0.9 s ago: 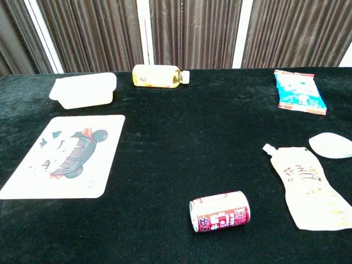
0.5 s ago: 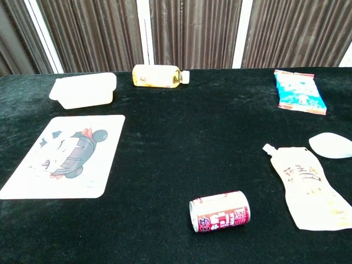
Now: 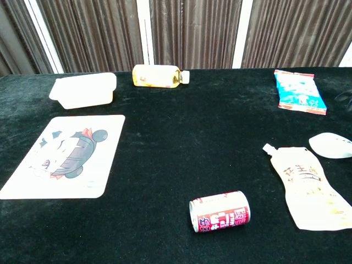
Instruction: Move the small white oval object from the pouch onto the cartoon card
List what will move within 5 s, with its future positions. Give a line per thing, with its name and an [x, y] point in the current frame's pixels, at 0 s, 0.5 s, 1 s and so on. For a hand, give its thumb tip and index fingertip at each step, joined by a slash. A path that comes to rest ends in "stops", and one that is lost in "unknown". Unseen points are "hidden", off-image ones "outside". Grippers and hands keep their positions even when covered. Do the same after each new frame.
small white oval computer mouse: [332, 145] [332, 145] [331, 146] [295, 129] [236, 142] [199, 164] [190, 174] stops
right robot hand: [350, 142]/[335, 100] [345, 155]/[320, 116] [339, 158]/[321, 130] [306, 142]/[280, 116] [253, 145]/[217, 134] [222, 156]/[170, 165] [229, 148]/[163, 155] [299, 96]/[253, 72] outside outside outside
left robot hand: outside outside outside outside outside outside outside outside [37, 147]/[93, 81] [94, 150]/[161, 115] [154, 163]/[227, 162]

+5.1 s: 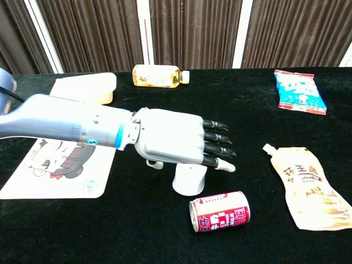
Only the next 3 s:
small white oval computer mouse: [190, 175] [191, 176] [179, 167] [105, 152] [54, 154] [60, 158] [61, 158]
left robot hand: [161, 166]/[234, 169] [174, 178]/[223, 187] [162, 173]/[210, 175] [87, 155]/[133, 156] [36, 151]/[80, 155] [41, 150]/[94, 150] [45, 123]/[105, 97]

